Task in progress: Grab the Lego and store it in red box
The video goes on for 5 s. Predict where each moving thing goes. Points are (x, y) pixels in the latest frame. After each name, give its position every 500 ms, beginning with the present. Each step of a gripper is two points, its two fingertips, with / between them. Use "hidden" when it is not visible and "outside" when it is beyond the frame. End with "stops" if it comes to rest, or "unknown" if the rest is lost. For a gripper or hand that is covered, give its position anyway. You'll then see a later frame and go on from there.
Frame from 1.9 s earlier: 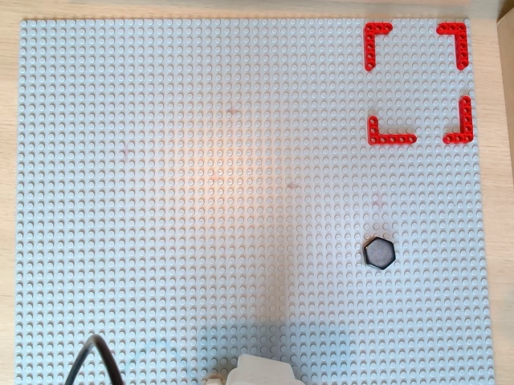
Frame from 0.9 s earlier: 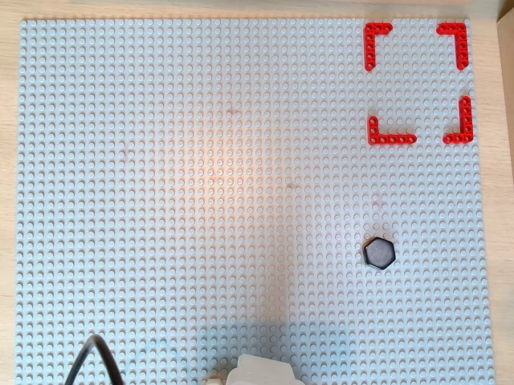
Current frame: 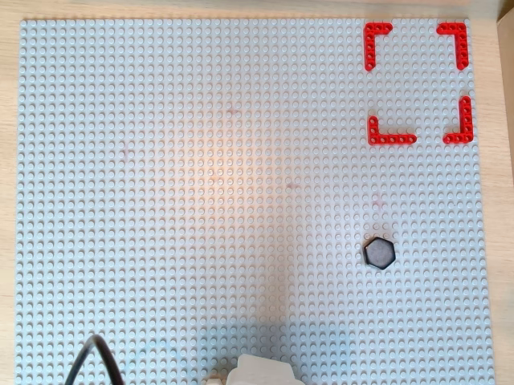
white robot gripper: outside outside outside outside (348, 279)/(359, 281) (353, 257)/(372, 262) (347, 239)/(390, 255) (341, 241)/(392, 261) (339, 240)/(391, 259) (342, 242)/(391, 261) (346, 247)/(392, 265)

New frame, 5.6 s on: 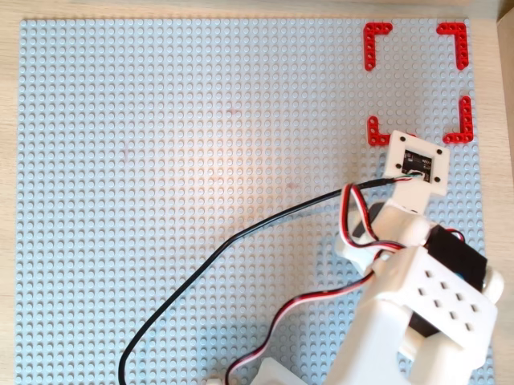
black hexagonal Lego piece: hidden hidden (367, 283) (367, 283) (368, 283) (366, 281) (386, 263) hidden hidden hidden hidden
white robot gripper: (351, 252)/(394, 270) (359, 253)/(402, 272) (361, 259)/(403, 279) (358, 269)/(399, 290) (356, 275)/(388, 292) (354, 274)/(380, 289) (374, 255)/(401, 271) (388, 214)/(416, 229) (388, 164)/(417, 177) (389, 114)/(418, 126) (400, 103)/(433, 116)

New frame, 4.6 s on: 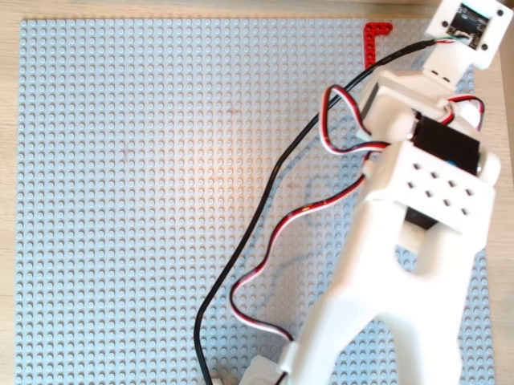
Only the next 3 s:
white robot gripper: (389, 104)/(418, 115) (403, 103)/(436, 116) (396, 97)/(438, 112) outside outside outside outside

